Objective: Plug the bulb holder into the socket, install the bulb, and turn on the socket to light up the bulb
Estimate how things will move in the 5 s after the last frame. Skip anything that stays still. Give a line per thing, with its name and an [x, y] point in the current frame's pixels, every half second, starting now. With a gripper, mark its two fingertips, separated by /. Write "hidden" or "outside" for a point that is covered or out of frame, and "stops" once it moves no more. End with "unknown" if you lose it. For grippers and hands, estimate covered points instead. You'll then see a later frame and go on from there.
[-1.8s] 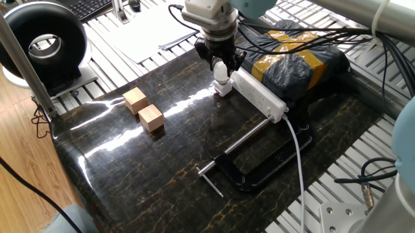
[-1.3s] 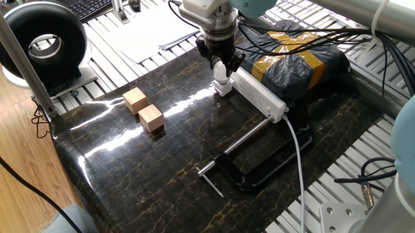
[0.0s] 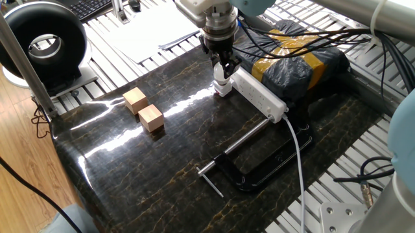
gripper: [221, 74]/[221, 73] [221, 74]/[221, 74] [221, 73]/[221, 72] [221, 74]/[220, 73] [220, 74]/[220, 74] [221, 75]/[221, 75] [220, 78]/[220, 77] [220, 80]/[220, 80] [219, 81]/[219, 81] [217, 80]/[218, 77] [214, 80]/[216, 69]

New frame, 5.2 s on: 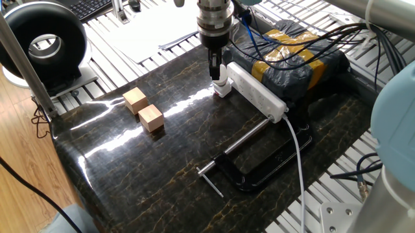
gripper: [214, 80]/[215, 66] [214, 79]/[215, 65] [214, 79]/[216, 64] [215, 78]/[212, 60] [219, 80]/[207, 64] [204, 86]/[198, 79] [193, 92]/[192, 92] [197, 92]/[197, 92] [204, 90]/[203, 89] [211, 89]/[211, 89] [214, 90]/[214, 89]

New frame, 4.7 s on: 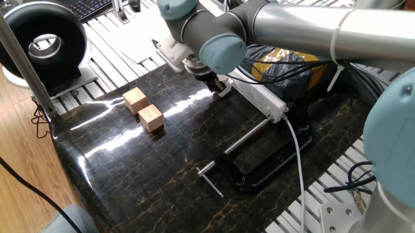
gripper: [213, 89]/[213, 89] [215, 89]/[215, 89] [217, 86]/[216, 86] [220, 84]/[220, 84] [223, 82]/[222, 82] [220, 85]/[220, 84] [214, 89]/[214, 89] [207, 92]/[207, 91] [211, 77]/[211, 77] [209, 71]/[209, 71] [205, 57]/[204, 57]

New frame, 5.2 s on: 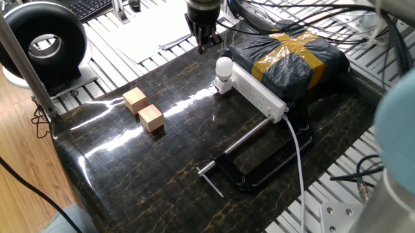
gripper: [202, 53]/[201, 52] [209, 59]/[199, 49] [215, 62]/[201, 52] [224, 63]/[209, 54] [227, 65]/[213, 55] [227, 66]/[212, 56] [227, 67]/[212, 57] [229, 68]/[214, 58] stops

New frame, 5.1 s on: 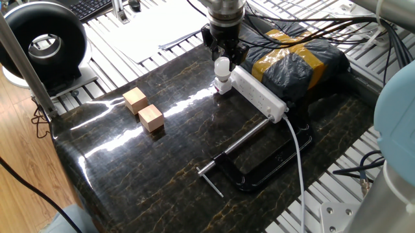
gripper: [231, 70]/[215, 60] [230, 71]/[216, 62] [227, 70]/[216, 63] [224, 68]/[220, 65] [222, 66]/[222, 66] stops

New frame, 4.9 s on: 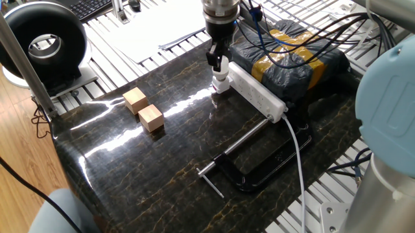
gripper: [219, 66]/[220, 65] [220, 67]/[220, 67] [220, 68]/[220, 68] [219, 68]/[219, 67] [215, 68]/[220, 66] [211, 69]/[226, 59] [211, 67]/[225, 56] [204, 66]/[213, 53] [211, 67]/[205, 53] [220, 62]/[205, 52] [226, 58]/[207, 53]

